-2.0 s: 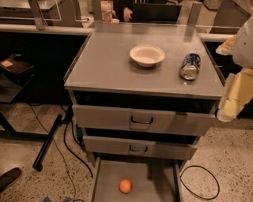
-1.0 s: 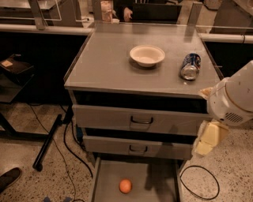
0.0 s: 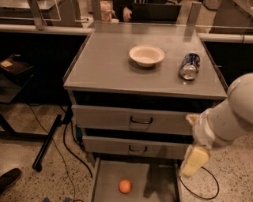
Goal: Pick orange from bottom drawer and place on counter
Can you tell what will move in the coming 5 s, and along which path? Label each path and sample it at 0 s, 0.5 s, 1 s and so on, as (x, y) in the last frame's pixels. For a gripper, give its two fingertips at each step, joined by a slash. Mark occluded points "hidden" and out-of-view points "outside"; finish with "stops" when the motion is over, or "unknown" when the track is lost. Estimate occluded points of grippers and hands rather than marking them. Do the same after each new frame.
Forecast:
robot gripper: (183, 176)/(187, 117) (177, 183)/(180, 126) (170, 190)/(174, 136) (162, 198)/(166, 149) (155, 200)/(159, 160) (154, 200)/(159, 160) (153, 200)/(157, 159) (153, 200)/(156, 159) (153, 200)/(157, 165) (153, 200)/(157, 171) (152, 200)/(156, 176)

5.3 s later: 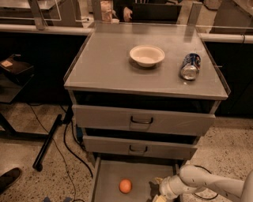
robot gripper: (152, 200)/(156, 179) (145, 200)/(150, 178) (138, 200)/(144, 180) (135, 200)/(141, 178) (134, 200)/(140, 177) (132, 200)/(139, 172) (131, 200)/(138, 170) (129, 199)/(137, 169) (128, 200)/(136, 170) (126, 200)/(135, 171) (124, 200)/(133, 172)

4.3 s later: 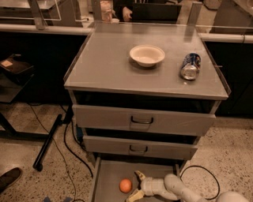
orange: (125, 186) (125, 186) (125, 186) (125, 185) (125, 185) (126, 184) (128, 183) (133, 181) (132, 185) (126, 191) (124, 191)
robot gripper: (127, 200)/(136, 171) (125, 200)/(134, 172) (122, 200)/(132, 172) (122, 196)/(131, 175) (121, 192)/(129, 178) (122, 192)/(130, 177) (124, 191)/(132, 176) (128, 190)/(137, 174) (126, 194)/(136, 176) (121, 200)/(130, 182) (118, 200)/(128, 181)

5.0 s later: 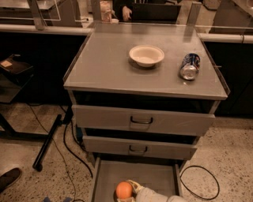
orange: (124, 191) (119, 185) (113, 179) (109, 172) (107, 162) (107, 153) (110, 140) (111, 130) (112, 122) (114, 108) (112, 90)
robot gripper: (118, 200)/(128, 181) (113, 195)/(122, 175) (107, 190)/(116, 168) (103, 183)/(111, 160) (101, 173)/(109, 150) (100, 165)/(110, 141) (102, 152)/(112, 128) (103, 142)/(113, 118) (105, 134)/(115, 110) (105, 120)/(117, 95) (104, 102)/(117, 77)

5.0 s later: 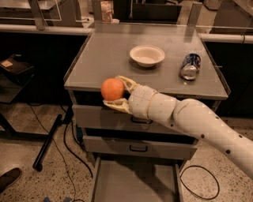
orange: (112, 90) (111, 83) (107, 71) (102, 62) (102, 62) (98, 57) (94, 51) (97, 55) (97, 61) (98, 65) (97, 65)
robot gripper: (104, 102)/(117, 77) (103, 95)/(115, 70) (98, 84)/(110, 59) (94, 75)/(106, 50) (94, 75)/(106, 50) (92, 69)/(102, 46) (89, 63)/(98, 41) (90, 67)/(101, 46) (91, 71)/(102, 52) (91, 74)/(102, 56) (91, 75)/(102, 56)

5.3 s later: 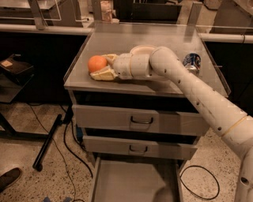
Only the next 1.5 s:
robot gripper: (91, 75)/(102, 56) (91, 75)/(102, 56) (91, 79)/(105, 52) (91, 84)/(109, 49)

